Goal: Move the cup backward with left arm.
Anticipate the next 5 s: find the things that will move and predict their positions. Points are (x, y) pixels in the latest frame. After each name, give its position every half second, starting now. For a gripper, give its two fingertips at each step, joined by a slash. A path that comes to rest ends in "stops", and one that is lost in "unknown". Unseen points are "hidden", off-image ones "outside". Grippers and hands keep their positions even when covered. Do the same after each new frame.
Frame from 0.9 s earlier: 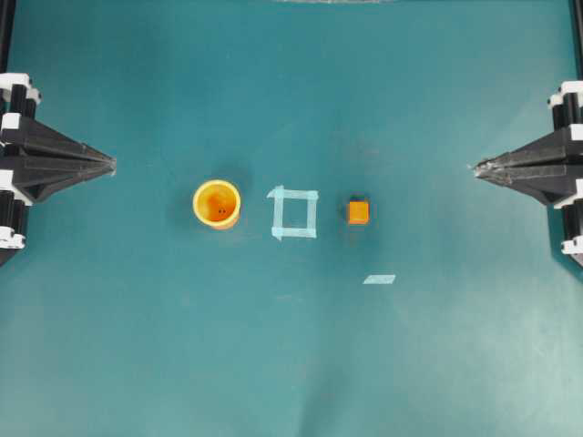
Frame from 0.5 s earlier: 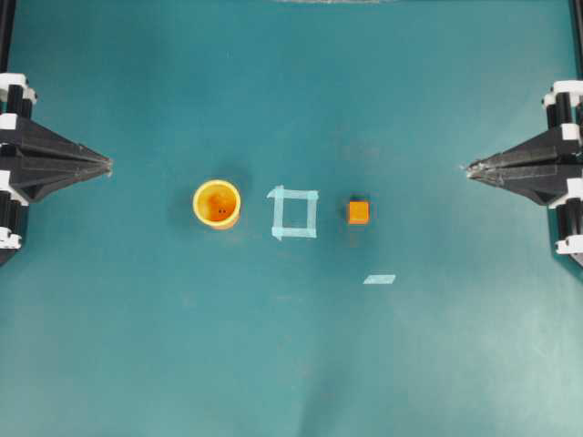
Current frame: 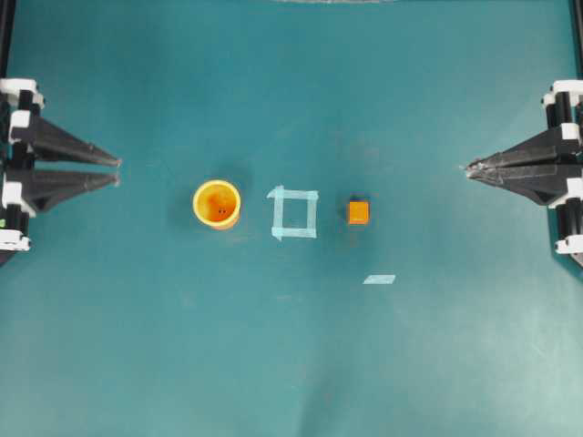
orange plastic cup: (217, 205) (217, 205) (217, 205) (217, 205) (217, 205) (220, 205) (226, 180) (232, 153) (237, 127) (232, 73) (231, 26)
robot's left gripper: (116, 151)/(113, 183) (138, 143)/(134, 210) (169, 150)/(169, 214) (190, 169)/(190, 226) (206, 175)/(206, 230) (229, 177)/(230, 231) (243, 188)/(242, 231) (247, 176)/(248, 221) (248, 104)/(259, 146) (238, 49)/(256, 86) (237, 10)/(259, 45)
robot's right gripper: (480, 180)/(478, 156) (481, 179)/(479, 156) (483, 178)/(481, 155) (493, 173)/(491, 148) stops

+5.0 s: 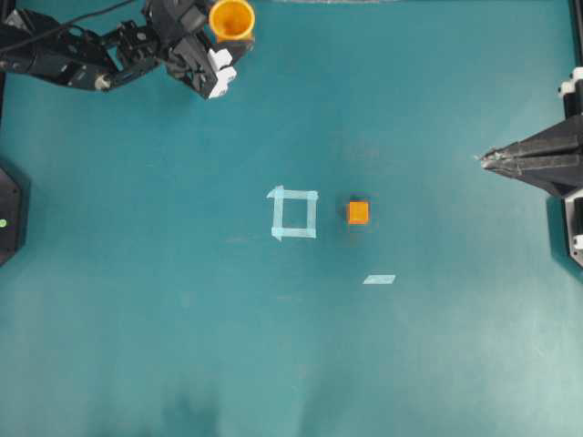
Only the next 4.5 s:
orange plastic cup: (231, 22) (228, 14) (225, 8) (223, 3) stops
robot's left gripper: (237, 8)/(259, 42) (232, 0)/(256, 32) outside/(252, 19) outside/(251, 25) stops

